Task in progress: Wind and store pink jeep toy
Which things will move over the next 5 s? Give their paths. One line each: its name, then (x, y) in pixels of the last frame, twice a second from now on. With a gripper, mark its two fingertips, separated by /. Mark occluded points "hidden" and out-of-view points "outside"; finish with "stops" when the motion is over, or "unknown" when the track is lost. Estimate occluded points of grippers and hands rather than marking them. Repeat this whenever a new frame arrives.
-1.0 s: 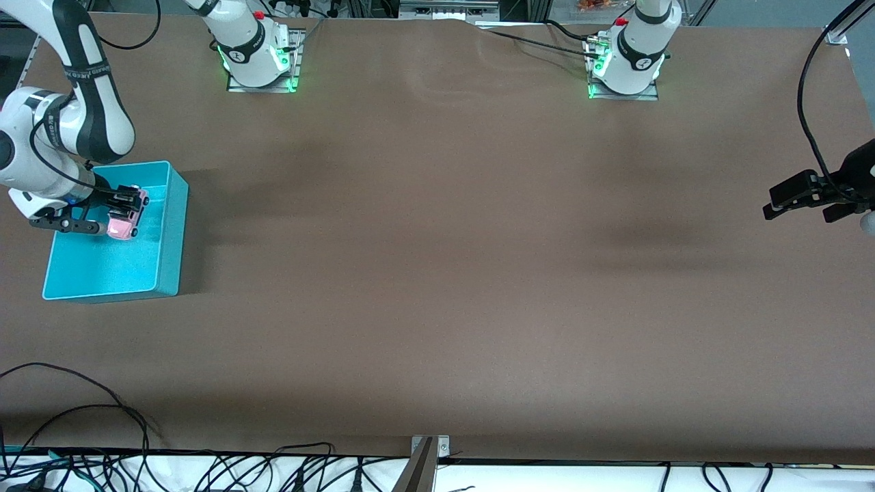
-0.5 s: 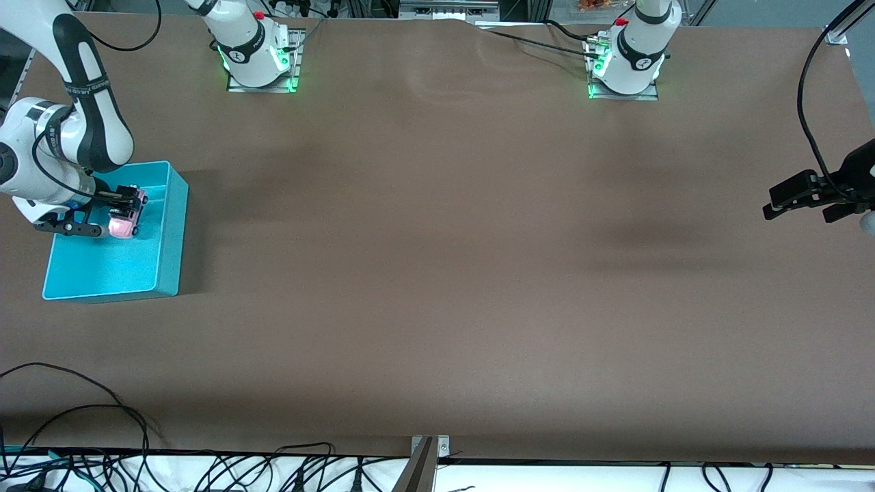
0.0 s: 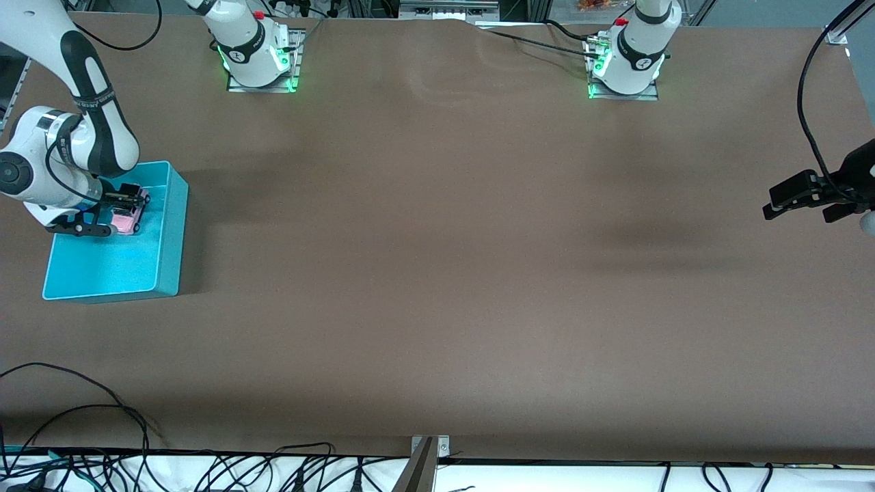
robot's right gripper: (116, 202)/(136, 204) (115, 201)/(136, 204) (116, 205)/(150, 211) (114, 213)/(152, 219) (87, 211)/(128, 219) (89, 198)/(134, 204) (94, 190)/(142, 199) (88, 169)/(138, 176) (87, 156)/(139, 160) (74, 142)/(126, 145) (90, 152)/(137, 157)

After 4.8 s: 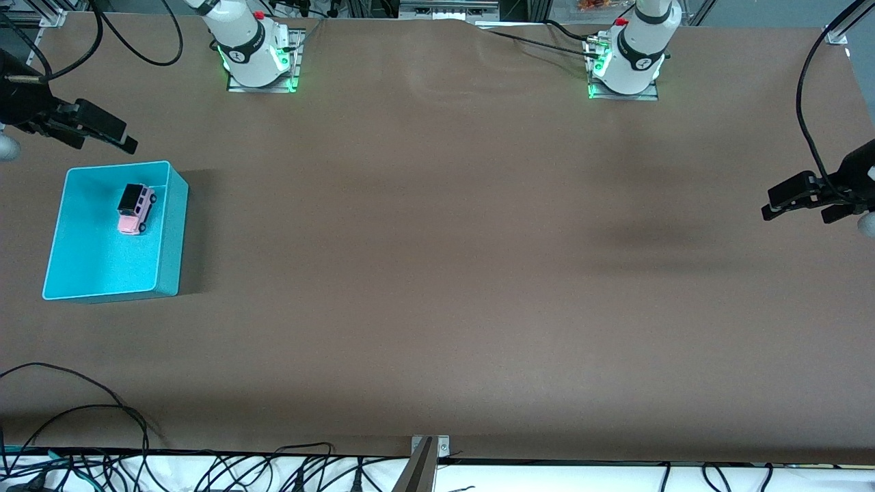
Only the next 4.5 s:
robot's right gripper: (84, 144)/(132, 149) (89, 150)/(137, 156) (87, 155)/(137, 160) (91, 152)/(141, 158) (92, 148)/(143, 151) (78, 136)/(130, 139) (61, 128)/(115, 131) (63, 128)/(117, 130) (67, 125)/(121, 126) (70, 125)/(123, 126)

